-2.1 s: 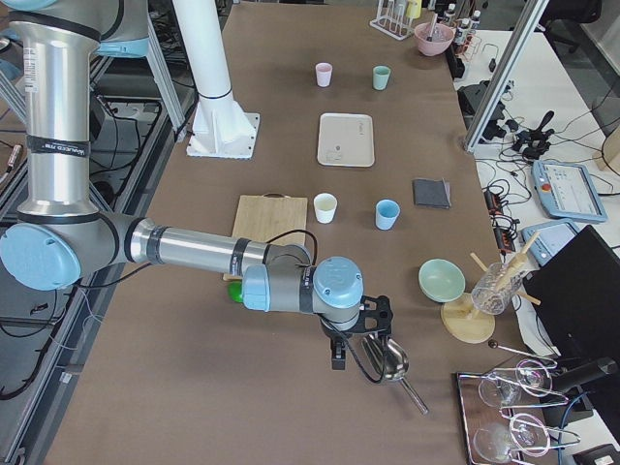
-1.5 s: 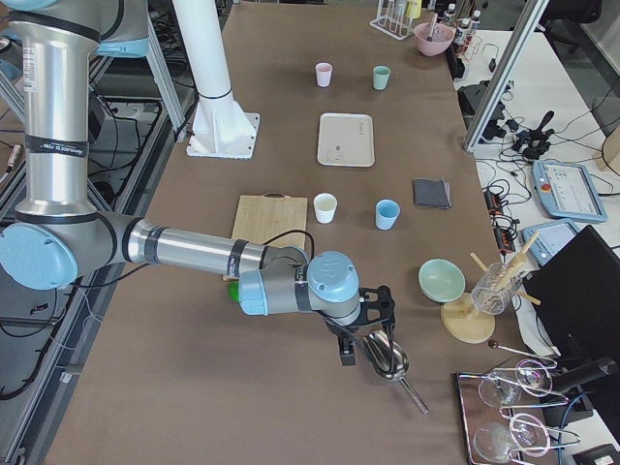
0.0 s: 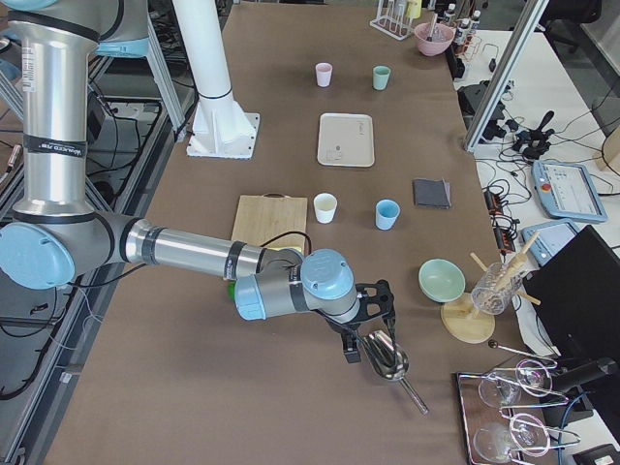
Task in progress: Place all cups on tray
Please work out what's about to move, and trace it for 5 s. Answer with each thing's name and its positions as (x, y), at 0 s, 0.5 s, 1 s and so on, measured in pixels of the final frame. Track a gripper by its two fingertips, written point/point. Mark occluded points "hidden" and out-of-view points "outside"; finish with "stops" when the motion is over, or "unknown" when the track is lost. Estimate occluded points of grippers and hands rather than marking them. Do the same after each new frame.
pink cup: (324, 75) (324, 75) (324, 75) (324, 75) (324, 75) (324, 75) (324, 75) (325, 75) (325, 76) (334, 83) (338, 95)
robot's left gripper: outside outside outside outside/(376, 4) (363, 36)/(363, 41) (335, 55)/(333, 62) (323, 59)/(320, 66) (324, 65)/(322, 69) (325, 68)/(325, 68) (334, 75)/(334, 75) (340, 86)/(340, 86)
robot's right gripper: (351, 316)/(356, 352) (361, 304)/(368, 341) (373, 283)/(378, 319) (386, 236)/(386, 266) (381, 216)/(378, 244) (376, 217)/(373, 243) (376, 217)/(373, 244) (375, 218)/(372, 245) (373, 221)/(370, 248) stops

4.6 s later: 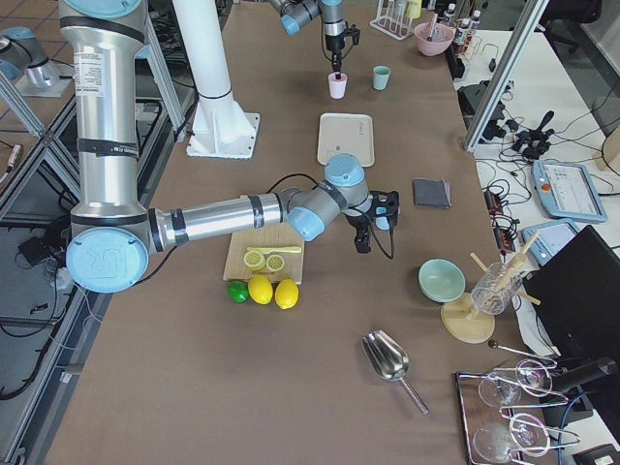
pink cup: (337, 85) (338, 98) (334, 108) (332, 111) (332, 112) (331, 112) (331, 112) (331, 112) hidden hidden hidden
cream white cup: hidden hidden hidden hidden hidden (325, 207) (325, 207) (325, 208) (327, 188) (329, 168) (331, 148)
robot's left gripper: (337, 78)/(337, 78) (339, 90)/(338, 90) (333, 101)/(333, 102) (332, 102)/(332, 105) (345, 81)/(343, 92) (362, 58)/(358, 68) (364, 55)/(360, 66) (364, 55)/(360, 66) (366, 52)/(362, 63) (374, 40)/(369, 52) (375, 37)/(370, 48)
robot's right gripper: (371, 223)/(368, 250) (371, 223)/(368, 250) (370, 224)/(367, 251) (370, 222)/(366, 249) (360, 198)/(355, 224) (338, 199)/(332, 220) (326, 203)/(322, 223) (323, 209)/(321, 218) (332, 189)/(332, 190) (339, 148)/(338, 149) (326, 146)/(326, 147)

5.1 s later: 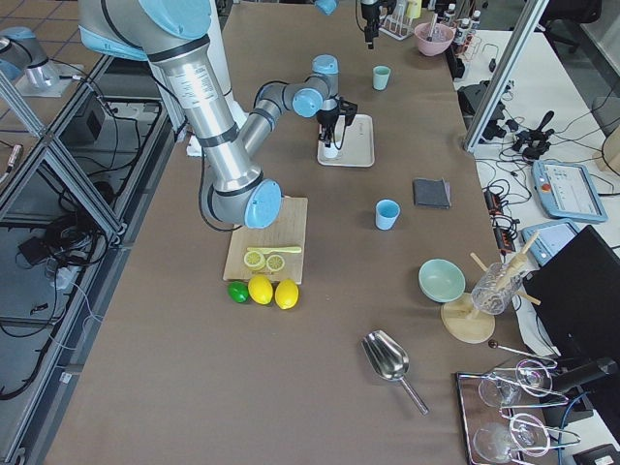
robot's left gripper: (375, 36)/(370, 48) (375, 36)/(370, 48) (378, 33)/(373, 45) (382, 38)/(377, 50) (384, 56)/(380, 66) (378, 68)/(375, 75) (378, 74)/(378, 74) (380, 75)/(380, 75) (367, 95)/(367, 95) (361, 106)/(360, 106) (360, 106)/(360, 108)
robot's right gripper: (325, 147)/(324, 147) (325, 145)/(324, 148) (347, 126)/(341, 143) (372, 137)/(370, 156) (371, 144)/(371, 164) (372, 145)/(372, 165) (371, 145)/(372, 166) (371, 148)/(371, 168) (370, 152)/(369, 172) stops

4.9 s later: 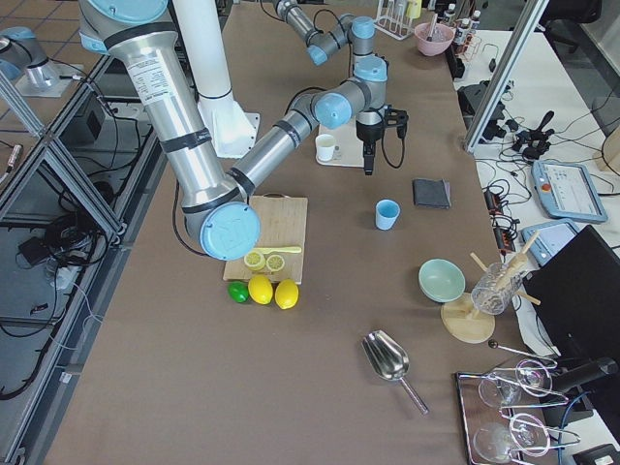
blue cup: (387, 214) (387, 214) (387, 214) (387, 214) (385, 212) (384, 208) (370, 171) (358, 141) (351, 139) (351, 142) (352, 145)
robot's left gripper: (360, 106)/(360, 108) (362, 102)/(361, 106) (381, 72)/(378, 81) (386, 59)/(383, 68) (386, 58)/(383, 68) (387, 58)/(383, 68) (387, 58)/(383, 68) (384, 56)/(380, 66) stops
robot's right gripper: (369, 154)/(369, 174) (369, 155)/(369, 175) (378, 172)/(379, 192) (390, 200)/(392, 221) (386, 211)/(386, 228) (382, 207)/(382, 208) (373, 167)/(373, 167) (353, 142)/(353, 142) (346, 140)/(346, 140) (351, 142)/(350, 145) (368, 134)/(363, 149)

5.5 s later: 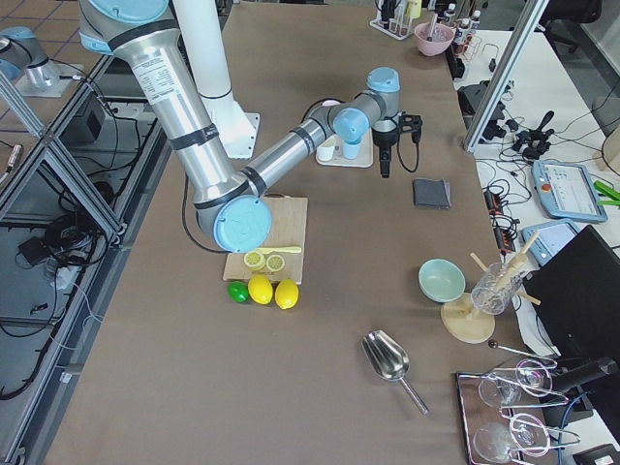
robot's left gripper: (390, 21)/(385, 31) outside outside outside stops
robot's right gripper: (386, 153)/(385, 174) (380, 210)/(384, 235) (343, 266)/(344, 296) (338, 273)/(338, 303) (343, 258)/(344, 288) (334, 266)/(334, 297) (321, 290)/(316, 323) (318, 292)/(315, 325) stops

